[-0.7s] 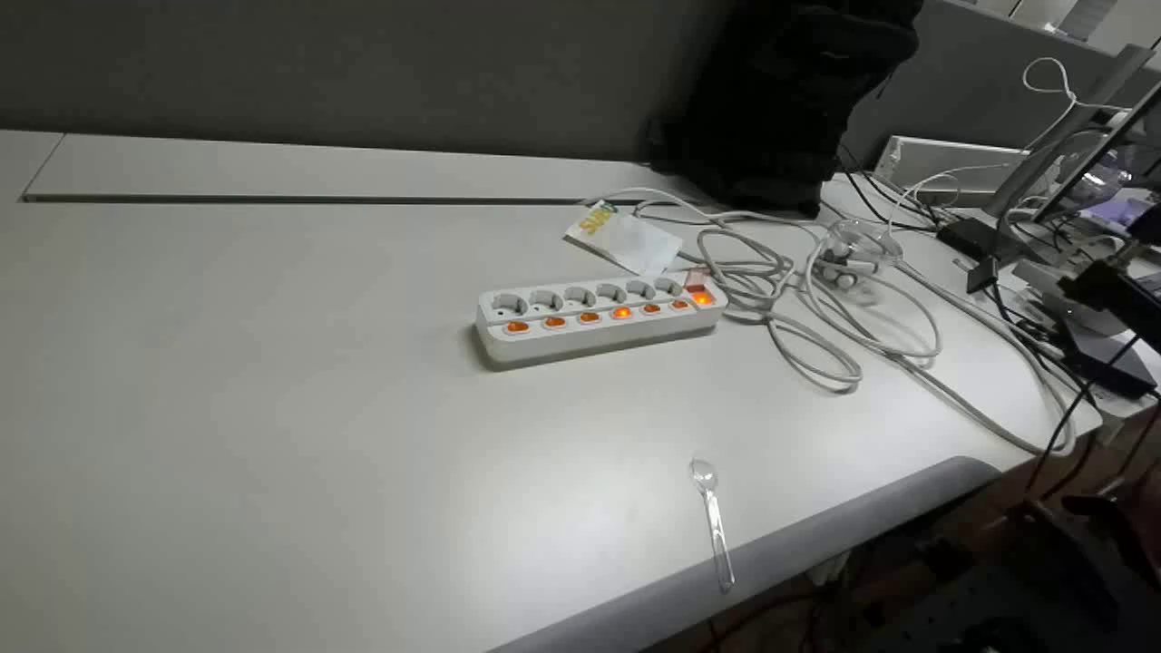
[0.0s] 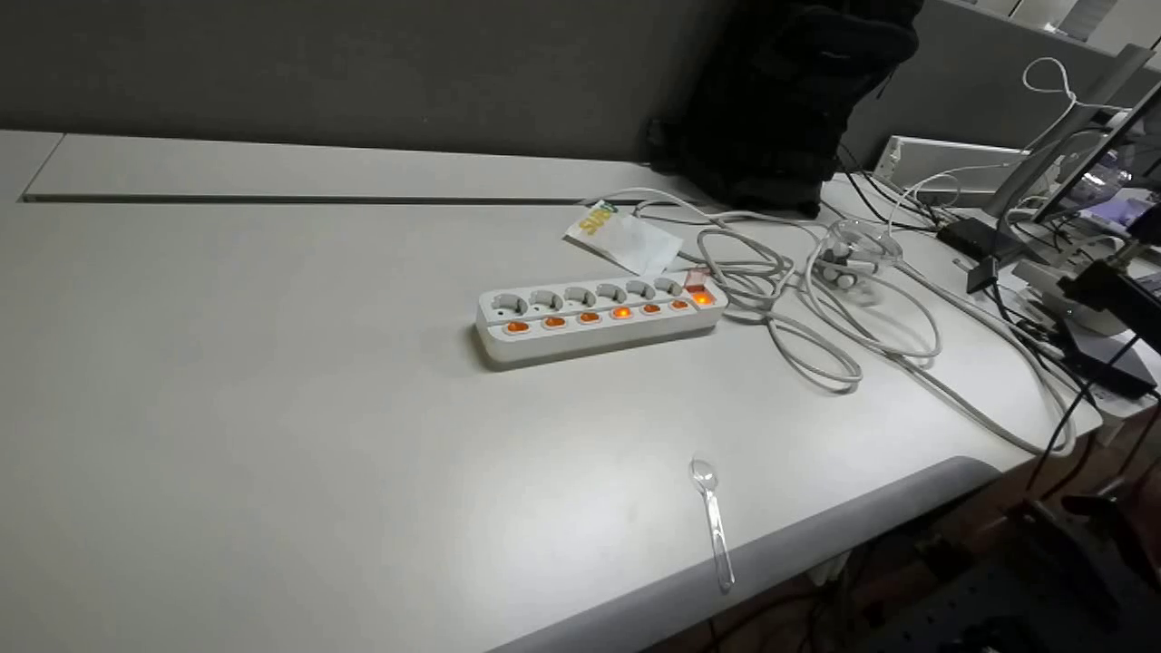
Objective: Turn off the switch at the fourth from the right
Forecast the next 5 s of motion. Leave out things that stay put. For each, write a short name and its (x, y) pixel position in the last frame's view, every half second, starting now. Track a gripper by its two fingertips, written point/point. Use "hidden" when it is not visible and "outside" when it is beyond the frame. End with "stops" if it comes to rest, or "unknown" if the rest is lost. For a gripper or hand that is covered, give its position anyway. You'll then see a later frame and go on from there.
gripper: outside outside outside (842, 116)/(795, 114) (769, 175)/(766, 175) (744, 187)/(743, 187) (682, 218)/(681, 218) (627, 270)/(626, 270) (621, 276)/(620, 276) (624, 294)/(624, 294) (627, 302)/(626, 302)

